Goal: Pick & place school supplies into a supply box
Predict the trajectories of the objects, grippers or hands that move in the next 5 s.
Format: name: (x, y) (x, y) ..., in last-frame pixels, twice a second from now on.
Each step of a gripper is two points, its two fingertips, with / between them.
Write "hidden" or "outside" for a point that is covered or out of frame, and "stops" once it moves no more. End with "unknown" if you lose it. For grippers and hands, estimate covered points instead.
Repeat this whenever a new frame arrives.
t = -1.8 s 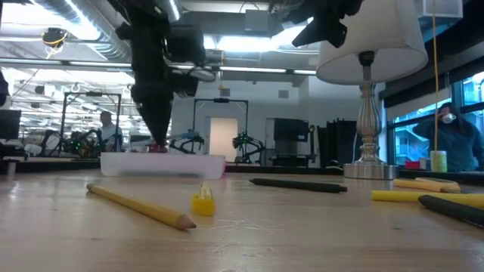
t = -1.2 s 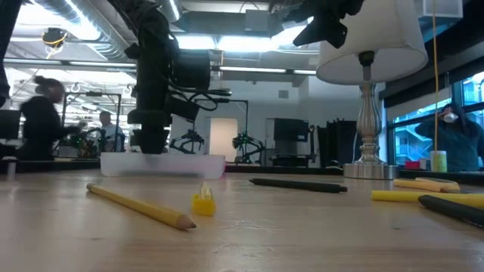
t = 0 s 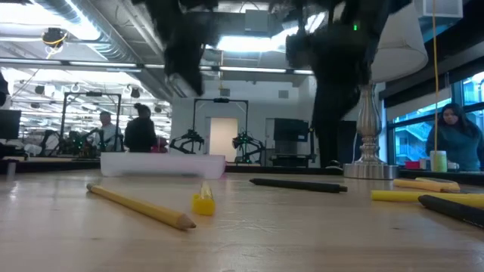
black pen: (299, 185) (299, 185) (299, 185) (299, 185) (299, 185) (298, 185) (296, 185) (294, 184) (295, 184) (290, 185) (286, 187)
robot's left gripper: (201, 94)/(203, 92) (219, 50)/(220, 45) (219, 52)/(220, 48) (219, 52)/(220, 48) (219, 52)/(220, 48) (219, 52)/(220, 48) (219, 52)/(220, 48) (219, 52)/(220, 48) (219, 52)/(220, 48) (192, 62)/(193, 56) (175, 35)/(176, 28)
robot's right gripper: (314, 135)/(319, 142) (323, 184)/(327, 182) (323, 184)/(327, 183) (320, 183)/(325, 184) (315, 181)/(322, 183) (319, 197)/(325, 197) (325, 198)/(326, 198) (326, 198)/(327, 198) (325, 197)/(326, 197) (315, 156)/(315, 156) (303, 109)/(303, 109)

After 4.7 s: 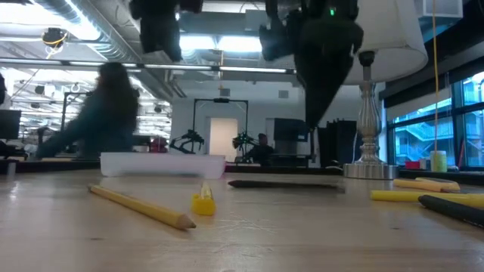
black pen: (287, 186) (286, 187) (286, 189) (286, 189) (286, 189) (285, 187) (307, 151) (333, 43) hidden hidden hidden
robot's left gripper: (176, 59)/(176, 52) (175, 32)/(176, 25) (170, 23)/(171, 16) (170, 23)/(171, 15) (170, 22)/(171, 15) (170, 22)/(171, 15) (166, 12)/(167, 3) outside outside outside outside
robot's right gripper: (310, 130)/(310, 131) (319, 114)/(317, 117) (327, 172)/(322, 173) (328, 183)/(324, 181) (332, 213)/(330, 208) (338, 213)/(338, 211) (348, 162)/(347, 163) (331, 15)/(331, 22) outside outside outside

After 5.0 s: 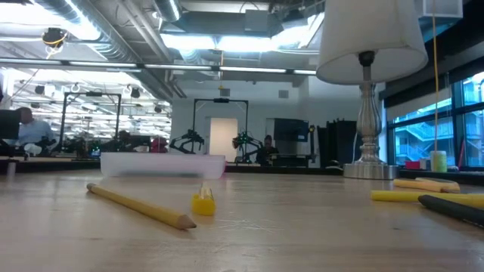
black pen: hidden hidden hidden hidden (147, 89) (147, 130) (150, 149) (162, 153) (171, 154) (172, 154) hidden
robot's left gripper: outside outside outside outside (154, 82)/(155, 82) (151, 132)/(151, 132) (151, 154)/(151, 154) (174, 150)/(174, 150) (175, 157)/(175, 158) (175, 157)/(175, 158) (183, 132)/(184, 132)
robot's right gripper: outside outside outside outside/(308, 18) (316, 15)/(319, 37) (316, 14)/(318, 37) (315, 14)/(318, 37) (310, 17)/(314, 37) (308, 14)/(312, 35) (335, 25)/(337, 47) (410, 36)/(401, 59)

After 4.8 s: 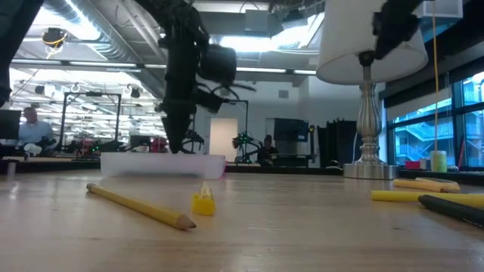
yellow highlighter: (437, 198) (437, 198) (437, 198) (437, 198) (436, 197) (434, 196) (426, 181) (361, 70) hidden hidden hidden
robot's left gripper: (176, 151)/(176, 152) (215, 85)/(217, 81) (230, 37)/(232, 29) (224, 15)/(225, 3) (219, 3)/outside (221, 8)/outside (219, 4)/outside outside outside outside outside
robot's right gripper: (383, 38)/(379, 59) (461, 69)/(438, 86) outside/(476, 143) outside/(461, 169) outside outside outside (389, 78)/(383, 81) outside outside outside

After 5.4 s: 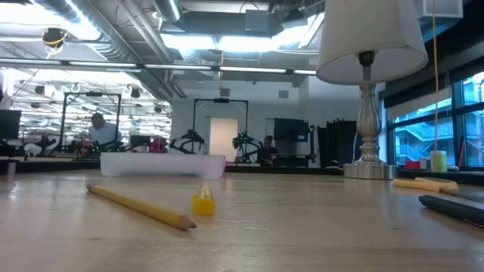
yellow highlighter: hidden hidden hidden (210, 39) (193, 96) hidden hidden hidden hidden hidden hidden
robot's left gripper: outside outside outside outside (209, 100)/(210, 99) (192, 152)/(192, 152) (191, 155)/(191, 155) (190, 155)/(191, 155) (191, 111)/(192, 109) (165, 69)/(158, 64) (141, 118)/(132, 114)
robot's right gripper: outside outside outside outside outside outside/(348, 4) (397, 20)/(392, 29) (420, 22)/(415, 33) (424, 16)/(417, 27) outside/(357, 4) outside/(352, 2)

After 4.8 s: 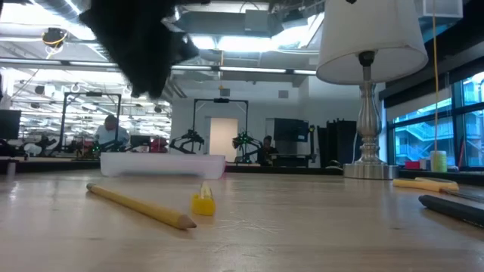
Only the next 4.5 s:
yellow wooden pencil: (141, 206) (141, 206) (141, 206) (141, 206) (141, 206) (141, 206) (162, 201) (181, 197) (186, 109) (184, 128)
yellow highlighter: (203, 201) (203, 201) (203, 201) (203, 201) (203, 201) (203, 201) (214, 197) (232, 187) (234, 190) (236, 190)
robot's left gripper: (154, 96)/(144, 91) (141, 119)/(131, 116) (143, 120)/(125, 110) (108, 153)/(82, 151) (99, 173)/(76, 172) (107, 172)/(88, 172) (94, 197)/(76, 198) (90, 192)/(88, 192) (104, 122)/(103, 122) (131, 125)/(130, 125)
robot's right gripper: outside/(351, 2) outside/(352, 2) outside/(350, 1) outside/(342, 2) outside/(338, 4) outside/(336, 7) outside/(336, 7) outside/(336, 7) outside/(336, 8) outside/(333, 11)

